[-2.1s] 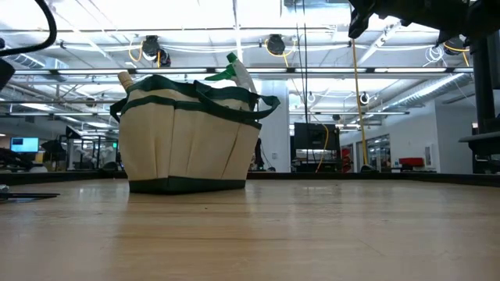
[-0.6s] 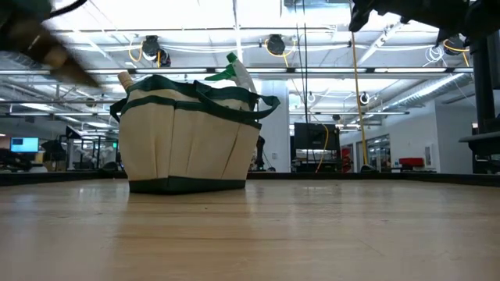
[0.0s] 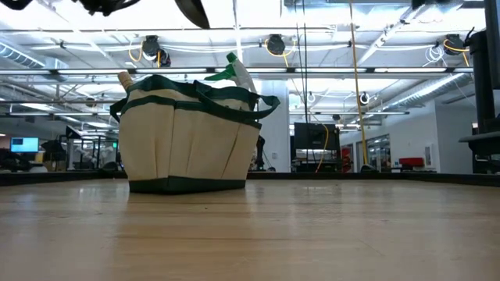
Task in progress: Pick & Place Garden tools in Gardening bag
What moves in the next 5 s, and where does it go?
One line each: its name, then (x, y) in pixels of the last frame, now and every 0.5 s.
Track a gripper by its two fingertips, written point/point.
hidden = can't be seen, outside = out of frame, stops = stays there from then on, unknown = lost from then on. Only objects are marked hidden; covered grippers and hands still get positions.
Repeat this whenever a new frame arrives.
dark pruning shears: (184, 2) (199, 2) (212, 5) (227, 7) (237, 8) (238, 9) (243, 11) (252, 13) (255, 14) hidden hidden
robot's left gripper: outside outside outside outside outside outside outside outside (204, 23)/(210, 3) (163, 10)/outside outside

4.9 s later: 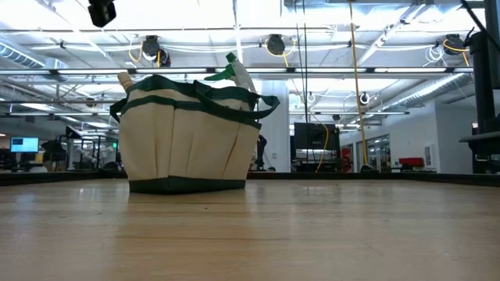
dark pruning shears: hidden (187, 4) (180, 29) (177, 52) (170, 66) (165, 84) (163, 109) (162, 119) stops
robot's left gripper: outside outside (132, 1)/outside outside outside (101, 8)/outside (86, 5)/outside (92, 11)/outside (105, 6)/outside (104, 20)/(95, 1) (95, 48)/(86, 30)
robot's right gripper: outside outside outside (170, 19)/(173, 23) (167, 28)/(171, 33) (165, 30)/(172, 39) (175, 10)/(181, 19) (220, 8)/(220, 8) (252, 17)/(252, 17) (314, 24)/(314, 24) (354, 40)/(354, 40)

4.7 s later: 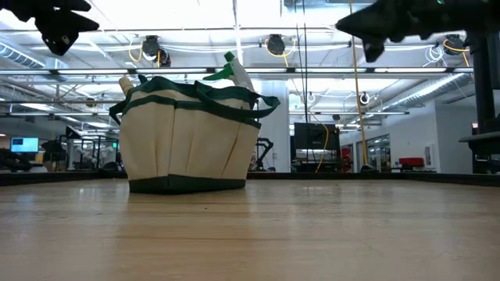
robot's left gripper: (99, 28)/(90, 10) (92, 51)/(81, 34) (85, 65)/(75, 50) (95, 90)/(86, 76) stops
robot's right gripper: (333, 23)/(333, 23) (360, 40)/(360, 40) (378, 46)/(378, 46) (382, 78)/(382, 78) (383, 98)/(383, 98) stops

